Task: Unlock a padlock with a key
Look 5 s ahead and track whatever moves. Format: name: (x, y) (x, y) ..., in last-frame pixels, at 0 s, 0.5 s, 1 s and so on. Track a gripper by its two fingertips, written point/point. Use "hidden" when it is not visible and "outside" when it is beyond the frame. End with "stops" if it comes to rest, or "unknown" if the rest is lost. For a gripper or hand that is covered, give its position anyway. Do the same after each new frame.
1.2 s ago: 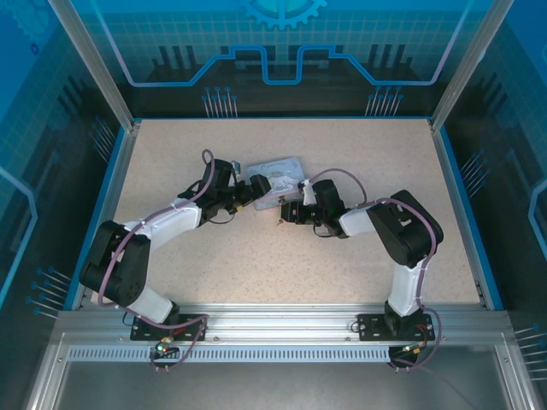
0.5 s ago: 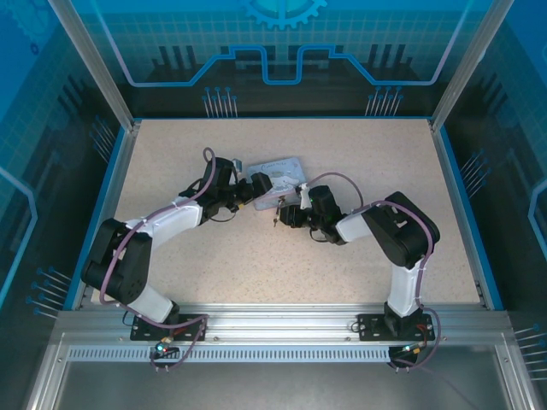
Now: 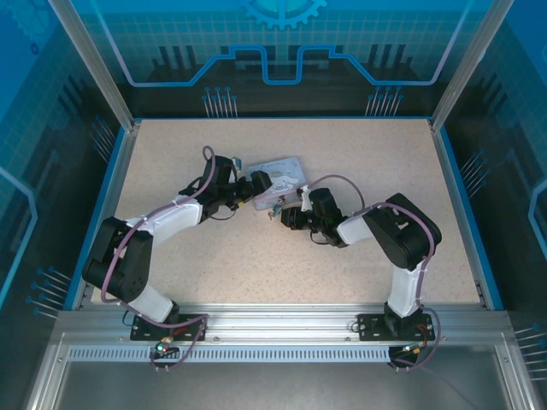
light blue cartoon tin box: (277, 184) (277, 184) (276, 184) (273, 183) (275, 184) (279, 186) (284, 186) (286, 185) (286, 184) (287, 181) (288, 177)
small blue padlock: (278, 208) (279, 207) (279, 207) (274, 205) (279, 208) (285, 208) (290, 208) (293, 206) (294, 204) (299, 199) (303, 193)
small metal keys on ring: (271, 214) (271, 214) (270, 214) (268, 214) (273, 219) (278, 218) (281, 217) (283, 215) (287, 211) (292, 207) (297, 202)
robot's left gripper: (246, 193)/(267, 181) (246, 191)/(267, 179) (246, 189)/(267, 177) (246, 189)/(267, 177) (238, 187)/(262, 176) (229, 195)/(256, 189) (234, 194)/(261, 189) (235, 194)/(263, 189) (236, 193)/(263, 189) (239, 193)/(267, 189) (242, 193)/(269, 188)
robot's right gripper: (281, 212)/(285, 212) (276, 208)/(283, 209) (271, 207)/(279, 208) (272, 209)/(273, 209) (280, 211)/(281, 211) (286, 211)/(287, 212) (290, 211)/(290, 211) (291, 208)/(291, 209) (294, 205)/(294, 206) (297, 201)/(297, 201) (304, 191)/(304, 192)

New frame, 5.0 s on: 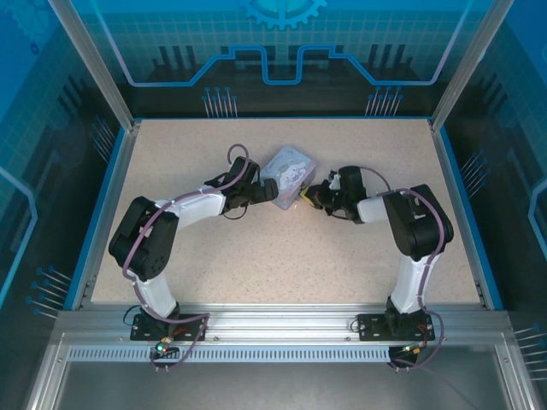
small blue padlock: (303, 193) (314, 198) (317, 204) (335, 206) (367, 211) (368, 216) stops
small metal keys on ring: (297, 202) (310, 203) (311, 208) (329, 211) (361, 216) (364, 224) stops
robot's left gripper: (242, 193)/(269, 188) (243, 192)/(269, 187) (243, 191)/(270, 186) (236, 190)/(264, 186) (228, 178)/(257, 172) (214, 181)/(245, 175) (183, 192)/(216, 189) (165, 198)/(197, 195) (172, 198)/(202, 195) (171, 192)/(202, 190) (174, 191)/(204, 190)
robot's right gripper: (304, 192)/(304, 192) (315, 198)/(315, 199) (317, 204)/(317, 204) (336, 205)/(336, 205) (367, 208)/(370, 211) (382, 202)/(396, 225) (385, 183)/(408, 203) (387, 190)/(417, 202) (378, 191)/(408, 198) (377, 183)/(408, 190) (375, 184)/(405, 190)

